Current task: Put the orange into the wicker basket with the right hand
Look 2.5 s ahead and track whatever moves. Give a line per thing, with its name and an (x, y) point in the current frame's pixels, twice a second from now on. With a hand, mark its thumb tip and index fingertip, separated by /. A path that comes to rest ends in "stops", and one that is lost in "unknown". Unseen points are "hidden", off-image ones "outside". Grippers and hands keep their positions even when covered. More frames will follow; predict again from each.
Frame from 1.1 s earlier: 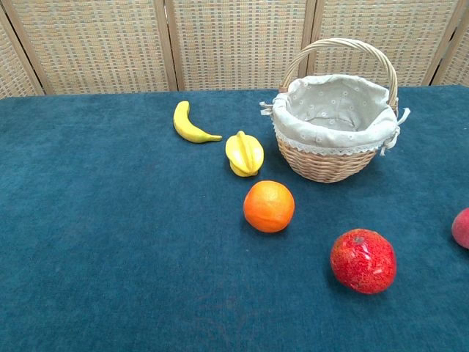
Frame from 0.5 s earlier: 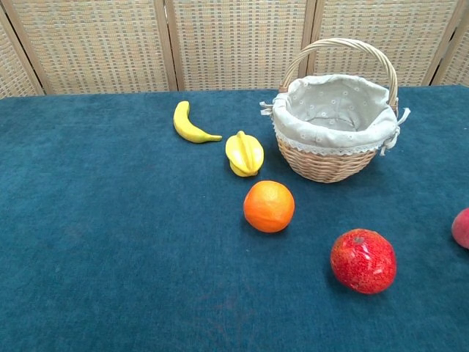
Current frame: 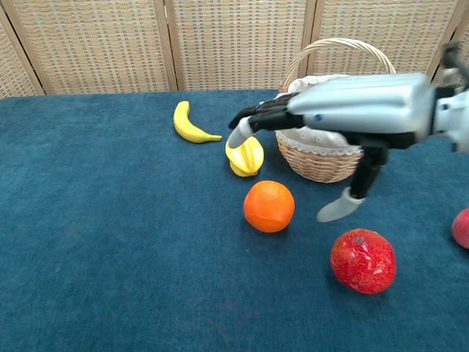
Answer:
orange: (269, 207) (269, 207) (261, 195) (289, 82) (330, 125) (341, 139)
right robot hand: (320, 217)/(232, 144) (296, 230)/(230, 179) (270, 221)/(230, 184) (290, 109)/(260, 68) (346, 111)/(295, 61) (415, 101)/(366, 15)

